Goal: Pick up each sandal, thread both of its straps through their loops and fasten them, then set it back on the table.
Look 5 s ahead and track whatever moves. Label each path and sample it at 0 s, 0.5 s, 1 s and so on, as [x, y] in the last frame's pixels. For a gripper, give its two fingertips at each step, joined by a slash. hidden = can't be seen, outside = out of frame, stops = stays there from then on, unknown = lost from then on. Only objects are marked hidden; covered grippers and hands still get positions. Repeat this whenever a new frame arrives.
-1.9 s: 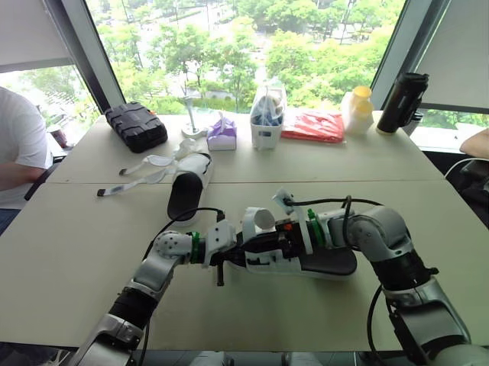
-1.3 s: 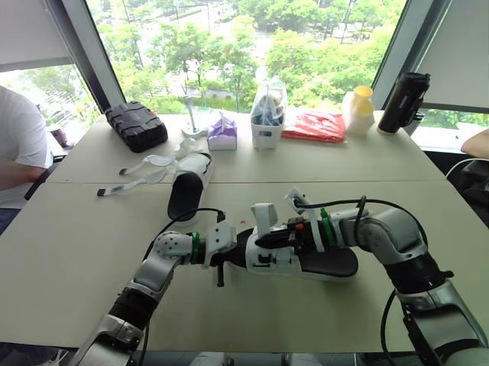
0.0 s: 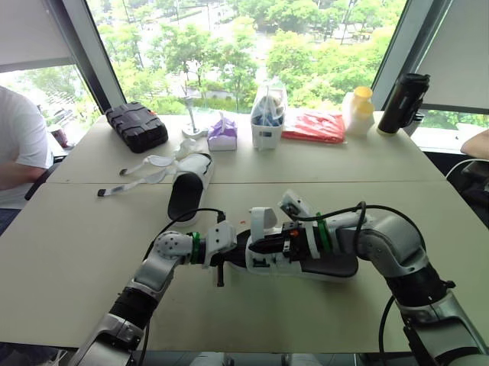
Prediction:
right gripper: [248, 247]/[250, 245] [251, 248]/[253, 245] [252, 257]/[253, 254] [251, 281]/[261, 248] [249, 262]/[263, 230] [247, 253]/[258, 236] [248, 251]/[250, 249] [249, 263]/[256, 249] [262, 277]/[273, 247] [281, 290]/[286, 259] [279, 304]/[285, 271]

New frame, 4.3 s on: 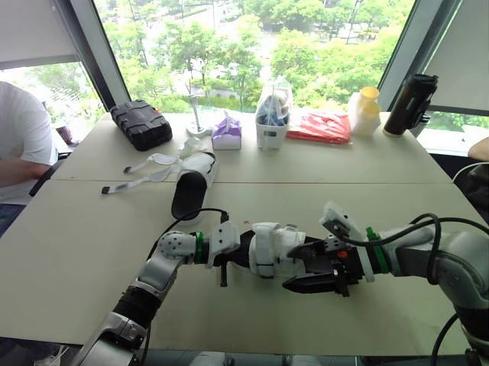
white sandal with black insole: [293, 256] [293, 256] [293, 256] [293, 256] [293, 255] [293, 254] [292, 254] [292, 260] [287, 270] [277, 270] [270, 261]
white sandal with black insole: [193, 187] [193, 187] [193, 187] [193, 187] [193, 187] [193, 187] [192, 188] [192, 188] [187, 192] [175, 197] [173, 199]
left gripper: [263, 254]/[263, 259] [263, 254]/[263, 259] [264, 254]/[264, 259] [263, 254]/[263, 259] [263, 254]/[263, 259] [263, 253]/[263, 258] [262, 253]/[262, 258] [263, 255]/[263, 260] [262, 262]/[262, 266] [250, 268]/[250, 273] [249, 270]/[249, 274]
right gripper: [282, 284]/[287, 255] [280, 298]/[285, 266] [278, 312]/[284, 278] [264, 306]/[271, 272] [265, 303]/[274, 270] [257, 299]/[267, 266] [253, 285]/[261, 274] [261, 292]/[263, 288] [261, 311]/[263, 307] [246, 303]/[248, 300] [242, 292]/[244, 288]

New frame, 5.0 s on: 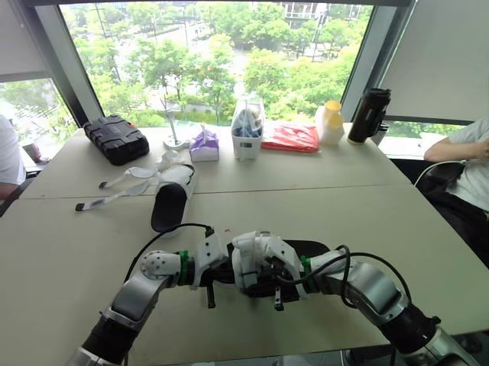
white sandal with black insole: [270, 261] [286, 267] [298, 270] [301, 269] [300, 269] [299, 268] [299, 268] [299, 266] [298, 266] [297, 264] [294, 262]
white sandal with black insole: [173, 199] [186, 196] [194, 194] [195, 192] [195, 192] [196, 191] [197, 190] [197, 190] [195, 190] [193, 191] [190, 191]
left gripper: [249, 270]/[249, 274] [259, 276]/[259, 281] [266, 280]/[266, 284] [267, 280]/[267, 284] [267, 279]/[267, 283] [267, 277]/[267, 281] [267, 274]/[267, 279] stops
right gripper: [242, 292]/[244, 288] [256, 300]/[258, 296] [272, 319]/[274, 314] [288, 336]/[289, 332] [283, 304]/[286, 298] [272, 279]/[278, 268] [260, 254]/[271, 238] [250, 237]/[254, 228] [244, 237]/[247, 228] [244, 227]/[247, 223] [247, 223]/[249, 220]

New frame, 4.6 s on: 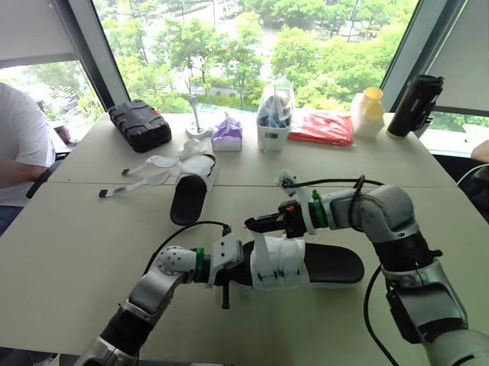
white sandal with black insole: [296, 264] [293, 262] [290, 259] [289, 259] [290, 259] [282, 257] [278, 257] [274, 258] [275, 243] [300, 202] [309, 185]
white sandal with black insole: [193, 191] [189, 191] [186, 191] [186, 191] [186, 191] [178, 194] [174, 192] [170, 190] [168, 189] [164, 190] [162, 191]
left gripper: [265, 273]/[265, 278] [264, 272]/[264, 277] [263, 271]/[263, 276] [262, 271]/[262, 276] [263, 272]/[263, 277] [255, 268]/[255, 273] [237, 253]/[237, 257] [220, 237]/[220, 241] [209, 230]/[209, 233] [206, 227]/[206, 230] [205, 228]/[205, 231]
right gripper: [244, 224]/[247, 221] [247, 222]/[249, 219] [250, 220]/[251, 217] [256, 230]/[261, 220] [260, 213]/[271, 191] [301, 234]/[301, 201] [276, 242]/[277, 224] [251, 249]/[254, 248] [248, 236]/[251, 241] [285, 179]/[286, 185] [300, 153]/[299, 167]

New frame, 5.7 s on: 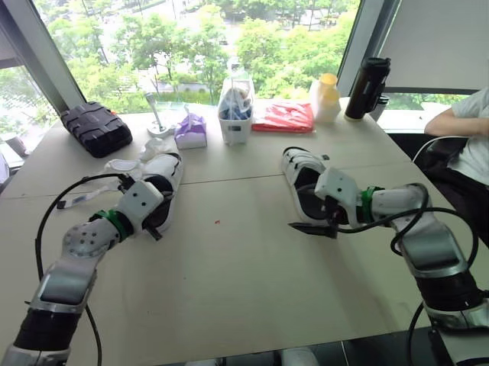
white sandal with black insole: [309, 186] [312, 186] stops
white sandal with black insole: [160, 192] [163, 191] [166, 189] [178, 190] [200, 221] [212, 234] [220, 226] [225, 226] [227, 230] stops
left gripper: [157, 179]/[173, 193] [166, 171]/[176, 184] [175, 163]/[178, 175] [192, 164]/[192, 172] [218, 200]/[216, 206] [231, 218]/[229, 223] [239, 212]/[236, 217] [244, 212]/[241, 216] [247, 211]/[242, 223] [244, 208]/[236, 231] [213, 201]/[210, 231]
right gripper: [288, 224]/[296, 190] [274, 227]/[282, 193] [259, 230]/[268, 196] [259, 229]/[268, 196] [280, 221]/[289, 191] [288, 220]/[298, 191] [287, 224]/[296, 194] [286, 226]/[295, 195] [285, 228]/[294, 197] [284, 231]/[292, 200] [278, 231]/[285, 206]

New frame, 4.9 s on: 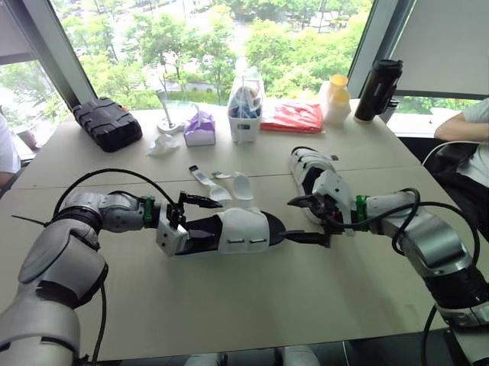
white sandal with black insole: [227, 233] [226, 232] [226, 232] [225, 232] [222, 233] [215, 233] stops
left gripper: [222, 206]/[215, 236] [176, 181]/[187, 214] [140, 152]/[168, 163] [144, 156]/[171, 150] [149, 168]/[176, 161] [147, 169]/[173, 162] [173, 172]/[181, 178] [199, 176]/[189, 193] [205, 179]/[200, 187] [203, 178]/[202, 182] [222, 191]/[222, 194]
right gripper: [279, 233]/[287, 203] [274, 220]/[275, 217] [269, 221]/[271, 218] [261, 220]/[263, 217] [256, 237]/[257, 233] [244, 235]/[245, 231] [243, 236]/[244, 232] stops

